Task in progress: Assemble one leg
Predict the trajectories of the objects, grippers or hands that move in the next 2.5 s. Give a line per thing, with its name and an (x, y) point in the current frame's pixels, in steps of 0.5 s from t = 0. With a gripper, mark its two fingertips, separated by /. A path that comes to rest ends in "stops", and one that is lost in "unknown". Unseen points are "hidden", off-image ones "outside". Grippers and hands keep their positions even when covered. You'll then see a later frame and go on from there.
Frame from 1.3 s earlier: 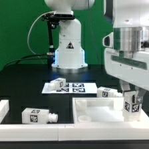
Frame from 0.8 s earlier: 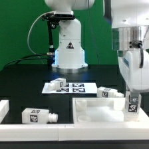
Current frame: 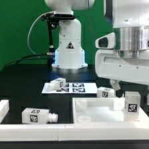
gripper: (122, 97)/(146, 102) (120, 99)/(147, 101) (128, 99)/(139, 101) (131, 98)/(136, 102) (134, 99)/(135, 103) (131, 95)/outside

